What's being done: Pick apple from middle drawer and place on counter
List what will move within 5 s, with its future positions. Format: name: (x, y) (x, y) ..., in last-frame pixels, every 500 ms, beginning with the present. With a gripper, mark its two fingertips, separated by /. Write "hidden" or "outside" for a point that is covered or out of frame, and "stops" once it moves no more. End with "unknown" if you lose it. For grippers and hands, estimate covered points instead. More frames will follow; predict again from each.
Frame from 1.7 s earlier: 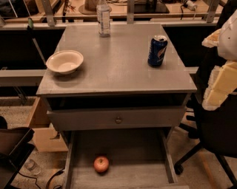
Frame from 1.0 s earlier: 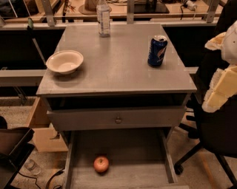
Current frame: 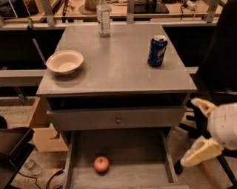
robot gripper: (192, 101)/(183, 163) (183, 113)/(176, 175) (180, 116)/(174, 179) (166, 122)/(159, 181) (149, 129)/(146, 183) (137, 135)/(137, 185) (136, 135)/(137, 186) (124, 138)/(126, 185) (113, 141)/(116, 184) (106, 142)/(108, 183) (103, 143)/(104, 183)

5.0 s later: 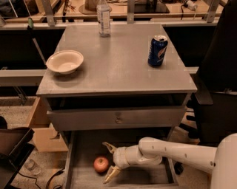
red apple: (101, 164) (101, 165) (100, 166) (100, 166) (100, 166) (101, 165) (105, 162) (106, 152) (103, 142) (95, 132) (104, 116)
robot gripper: (103, 143)/(104, 183) (100, 150)/(100, 180) (97, 156)/(97, 176) (97, 156)/(96, 176) (96, 157)/(96, 176) (97, 155)/(97, 176) (100, 151)/(101, 175) (101, 140)/(100, 166) (97, 128)/(94, 158) (90, 116)/(84, 148) (100, 101)/(93, 131)

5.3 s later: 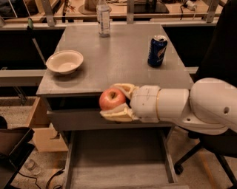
red apple: (113, 100) (124, 73) (130, 44) (128, 42) (121, 36) (116, 35) (114, 41) (112, 44) (111, 45) (110, 45) (109, 46)
robot gripper: (111, 86)/(101, 114) (124, 60)/(113, 84) (131, 34)/(120, 53) (129, 31)/(117, 50) (123, 27)/(110, 43) (118, 27)/(106, 39) (116, 34)/(104, 44) (114, 37)/(103, 47) (113, 38)/(102, 48) (113, 37)/(100, 50) (116, 35)/(95, 56)

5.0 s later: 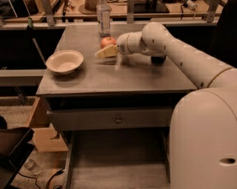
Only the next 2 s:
robot gripper: (116, 35)/(95, 56) (119, 30)/(98, 52) (123, 24)/(101, 47) (143, 13)/(121, 41) (163, 2)/(140, 35)

